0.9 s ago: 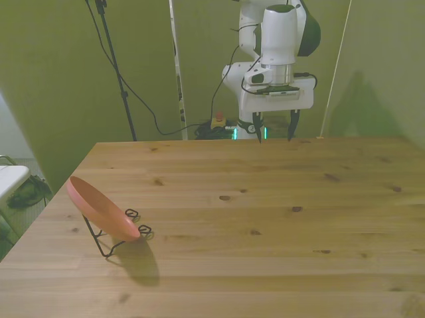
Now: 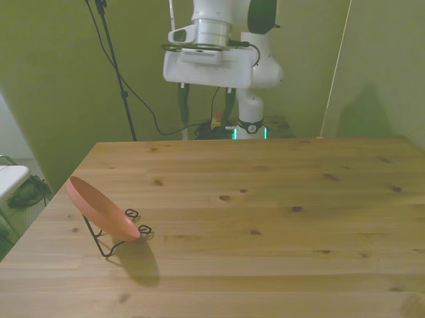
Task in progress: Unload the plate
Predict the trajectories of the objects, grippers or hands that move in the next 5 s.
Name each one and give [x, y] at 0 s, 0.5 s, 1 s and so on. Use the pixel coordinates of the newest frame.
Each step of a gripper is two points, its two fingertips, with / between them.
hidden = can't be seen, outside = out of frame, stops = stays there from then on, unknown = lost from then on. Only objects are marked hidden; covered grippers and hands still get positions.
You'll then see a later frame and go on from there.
orange plate: [102, 209] [102, 209] [102, 209] [102, 209] [102, 209] [102, 209] [102, 209] [102, 209] [157, 192] [212, 174] [261, 177]
gripper: [184, 124]/[217, 129] [135, 118]/[168, 126] [70, 135]/[105, 147] [59, 161]/[98, 172] [50, 172]/[90, 183] [47, 180]/[87, 191] [51, 183]/[85, 192] [58, 185]/[77, 191] [72, 182]/[74, 182] [143, 147]/[143, 147] [222, 175]/[222, 175]

